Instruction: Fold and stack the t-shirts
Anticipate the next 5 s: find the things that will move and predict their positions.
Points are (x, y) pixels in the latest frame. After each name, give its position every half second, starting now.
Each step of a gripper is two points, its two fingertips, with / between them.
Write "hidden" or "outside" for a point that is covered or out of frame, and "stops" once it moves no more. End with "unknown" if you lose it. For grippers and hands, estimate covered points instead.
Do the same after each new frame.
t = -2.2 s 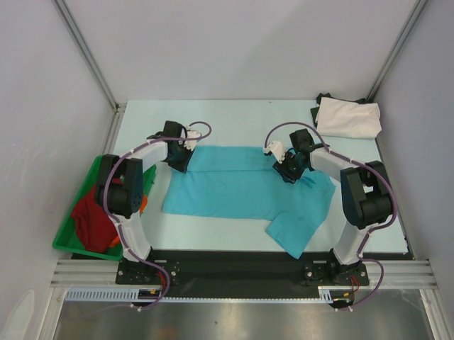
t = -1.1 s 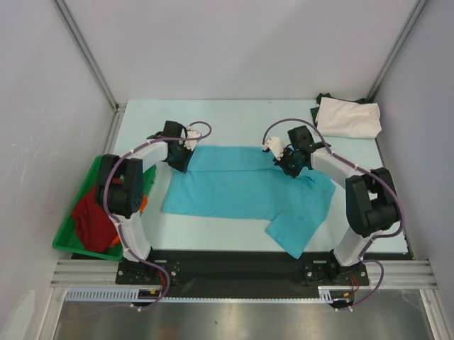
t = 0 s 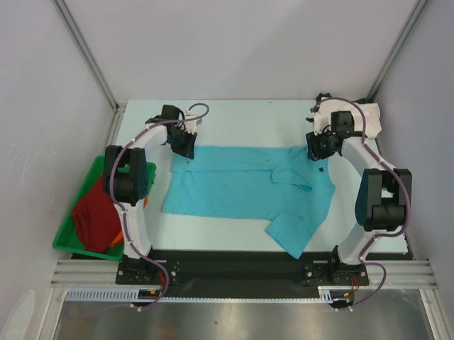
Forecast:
turquoise t-shirt: (255, 191) (255, 191) (256, 188) (254, 180) stops
robot's left gripper: (191, 157)/(194, 158) (191, 161)/(193, 162) (190, 161)/(192, 161) (183, 152)/(185, 152) (177, 134)/(182, 136) (178, 133)/(196, 142) (176, 148)/(191, 155) (172, 159)/(186, 165) (172, 162)/(186, 168) (170, 185)/(179, 188) (165, 192)/(174, 195)
robot's right gripper: (308, 157)/(315, 154) (318, 148)/(324, 146) (314, 145)/(319, 143) (312, 136)/(316, 133) (311, 127)/(317, 123) (290, 174)/(295, 163) (295, 229)/(293, 219) (294, 239)/(291, 230) (296, 242)/(292, 233) (294, 237)/(294, 237) (293, 237)/(293, 237)

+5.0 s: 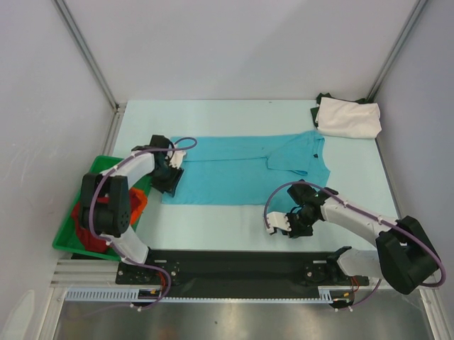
turquoise t-shirt: (253, 178) (253, 178) (253, 178) (252, 176) (251, 170) (251, 165) (250, 161) stops
robot's left gripper: (165, 192)/(173, 196) (163, 199)/(171, 202) (162, 203)/(168, 205) (165, 202)/(165, 202) (165, 197)/(165, 197) (166, 178)/(166, 178) (166, 174)/(166, 174) (167, 164)/(167, 164) (167, 161)/(167, 161) (163, 158)/(169, 160) (174, 162)/(177, 163)
robot's right gripper: (293, 237)/(293, 237) (293, 237)/(293, 237) (293, 237)/(293, 237) (293, 229)/(293, 229) (299, 189)/(299, 189) (313, 158)/(313, 158) (318, 150)/(318, 150) (315, 141)/(315, 141) (311, 134)/(311, 134) (308, 127)/(308, 127) (304, 128)/(304, 128)

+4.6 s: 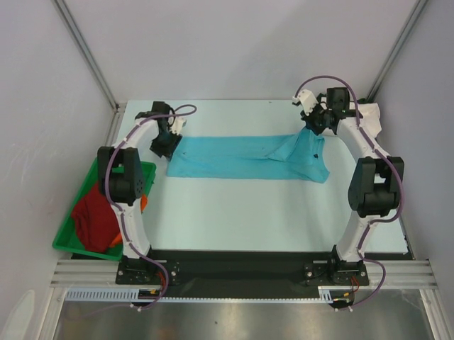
robot's left gripper: (163, 157)/(170, 160) (175, 165)/(178, 166) (175, 173)/(176, 173) (174, 173)/(175, 174) (173, 174)/(175, 174) (173, 174)/(174, 174) (171, 173)/(176, 175) (174, 166)/(182, 174) (174, 172)/(179, 182) (174, 176)/(175, 178) (174, 180)/(174, 180)
robot's right gripper: (307, 127)/(307, 127) (303, 128)/(303, 128) (302, 126)/(302, 126) (305, 130)/(309, 125) (287, 158)/(290, 153) (285, 162)/(288, 158) (279, 126)/(282, 122) (282, 143)/(286, 137) (284, 152)/(289, 146) (285, 154)/(290, 147) (303, 150)/(309, 146)

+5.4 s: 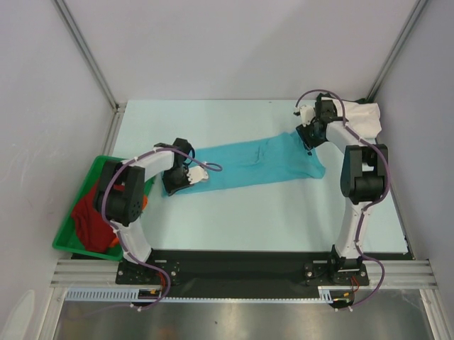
robot's left gripper: (171, 196)/(171, 196) (170, 206)/(170, 206) (174, 209)/(174, 209) (182, 215)/(182, 215) (202, 224)/(202, 224) (220, 232)/(220, 232) (229, 219)/(229, 219) (228, 226)/(228, 226) (233, 235)/(233, 235) (249, 233)/(249, 233) (270, 234)/(270, 236)
robot's right gripper: (306, 148)/(313, 143) (298, 142)/(304, 138) (289, 129)/(294, 126) (284, 123)/(290, 119) (273, 116)/(280, 111) (270, 112)/(279, 106) (285, 115)/(294, 110) (293, 148)/(302, 145) (293, 139)/(302, 137) (283, 124)/(291, 121) (267, 117)/(276, 114)

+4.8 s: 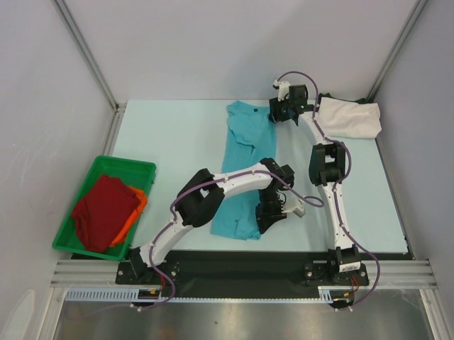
turquoise t-shirt: (246, 171) (247, 171) (249, 171) (250, 171) (250, 171) (250, 171) (250, 170) (250, 153) (250, 149) stops
robot's left gripper: (263, 234)/(263, 234) (278, 226)/(278, 238) (230, 174)/(242, 181) (208, 210)/(220, 208) (218, 231)/(227, 230) (222, 233)/(228, 232) (224, 231)/(224, 231) (223, 185)/(223, 185) (226, 168)/(226, 168) (219, 158)/(228, 158) (214, 183)/(225, 181)
robot's right gripper: (270, 118)/(279, 115) (269, 117)/(280, 114) (288, 126)/(299, 125) (277, 208)/(285, 212) (269, 229)/(279, 234) (270, 234)/(279, 238) (273, 232)/(273, 232) (273, 194)/(273, 194) (274, 170)/(274, 170) (267, 152)/(275, 154) (273, 182)/(282, 186)

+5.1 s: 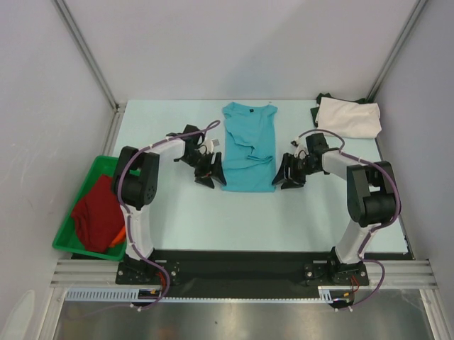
robot's left gripper: (215, 187)/(226, 184) (225, 188)/(231, 185) (228, 186)/(228, 186) (226, 173)/(226, 173) (225, 189)/(225, 189) (229, 156)/(229, 156) (219, 118)/(232, 119) (233, 140)/(241, 138) (239, 157)/(246, 153) (240, 158)/(247, 155) (235, 151)/(245, 150)
robot's right gripper: (273, 184)/(281, 187) (268, 187)/(275, 190) (270, 187)/(270, 187) (275, 183)/(275, 183) (277, 192)/(277, 192) (272, 157)/(272, 157) (270, 124)/(282, 125) (278, 141)/(290, 144) (272, 139)/(282, 143) (265, 139)/(273, 143) (270, 144)/(270, 144)

